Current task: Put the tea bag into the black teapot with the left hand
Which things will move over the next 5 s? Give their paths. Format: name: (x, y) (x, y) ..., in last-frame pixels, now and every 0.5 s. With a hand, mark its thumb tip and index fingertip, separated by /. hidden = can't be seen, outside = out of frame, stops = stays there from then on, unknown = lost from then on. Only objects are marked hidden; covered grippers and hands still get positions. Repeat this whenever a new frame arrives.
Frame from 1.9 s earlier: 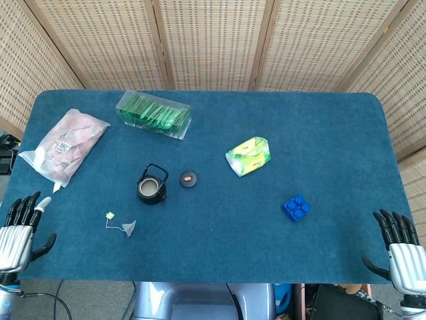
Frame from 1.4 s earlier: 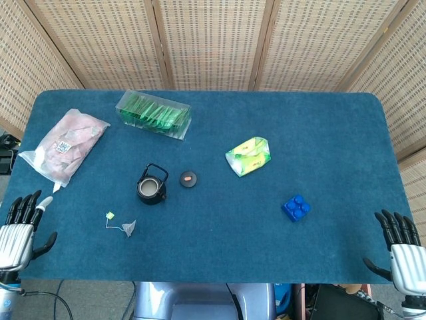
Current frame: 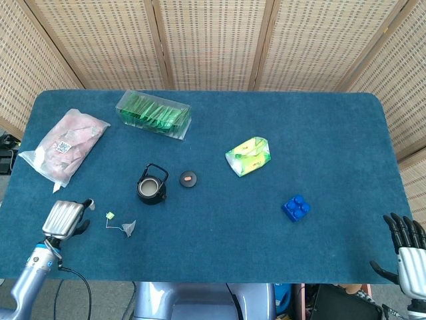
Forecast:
left robot hand: (89, 221)/(93, 207) (100, 223)/(103, 209) (105, 225)/(108, 211) (107, 223)/(110, 211) (109, 221)/(112, 211) (110, 219)/(112, 214) (111, 218)/(112, 215) (111, 216)/(113, 213) (111, 213)/(113, 211) (113, 210)/(114, 208) (117, 204)/(118, 201)
right robot hand: (371, 262)/(385, 216) (374, 264)/(389, 218) (378, 266)/(393, 221) (379, 267)/(396, 222) (381, 267)/(397, 222) (382, 268)/(398, 222) (382, 268)/(400, 223) stops

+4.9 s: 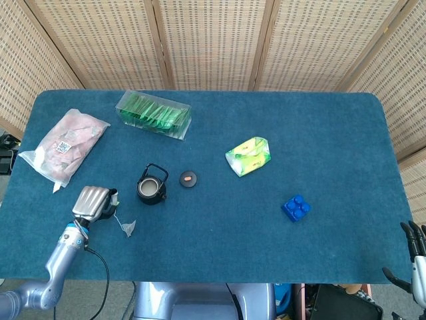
tea bag with string and tag: (128, 227) (129, 222) (141, 203) (159, 190) (145, 189) (148, 187) stops
left robot hand: (115, 206)/(116, 203) (121, 197)/(121, 193) (135, 189)/(135, 186) (140, 178)/(141, 174) (133, 175)/(134, 172) (131, 180)/(131, 177) (125, 198)/(125, 196) (119, 211)/(126, 202) (118, 209)/(133, 194) (125, 204)/(140, 188) (132, 205)/(146, 187)

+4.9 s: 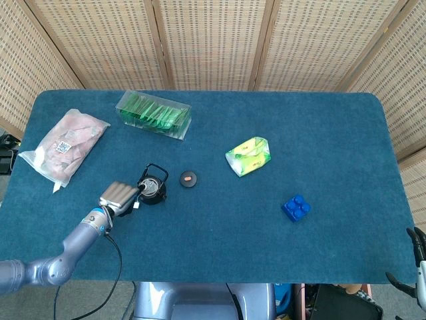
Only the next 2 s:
left robot hand: (132, 205)/(146, 187) (133, 205)/(146, 188) (124, 197)/(139, 179) (78, 206)/(96, 182) (54, 223)/(66, 197)
right robot hand: (387, 273)/(407, 229) (386, 272)/(407, 228) (384, 269)/(404, 225) (376, 264)/(393, 219) (370, 262)/(384, 217)

